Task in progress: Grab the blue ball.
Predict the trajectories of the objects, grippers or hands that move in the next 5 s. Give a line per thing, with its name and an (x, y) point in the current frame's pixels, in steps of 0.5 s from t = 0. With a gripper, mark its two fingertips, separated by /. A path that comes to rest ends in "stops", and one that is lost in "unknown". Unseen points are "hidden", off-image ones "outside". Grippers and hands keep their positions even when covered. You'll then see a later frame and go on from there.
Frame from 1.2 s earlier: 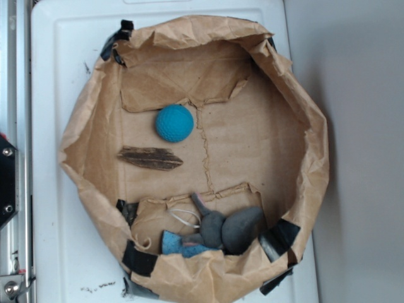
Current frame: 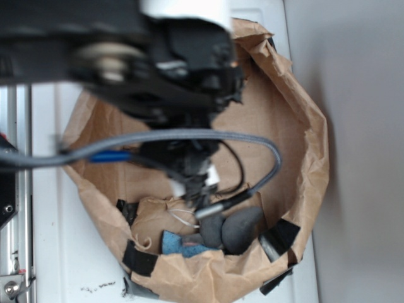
black robot gripper: (193, 184)/(186, 107) (197, 167)/(181, 99) (201, 179)/(185, 110) (201, 176)/(184, 108) (201, 174)/(183, 105) (202, 172)/(183, 103) (205, 176)/(187, 106) (209, 179)/(192, 110) (211, 186)/(195, 118) (207, 189)/(191, 121) (199, 164)/(180, 98)

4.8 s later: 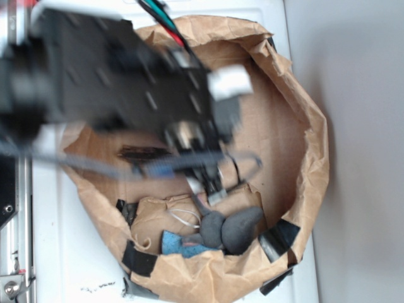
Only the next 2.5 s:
blue dimpled ball: hidden (174, 123) (174, 123) (174, 123) (180, 124) (187, 126)
black robot gripper: (201, 184)/(184, 115) (198, 134)/(175, 73) (205, 150)/(183, 88) (198, 161)/(179, 99) (200, 158)/(184, 102) (205, 151)/(191, 104)

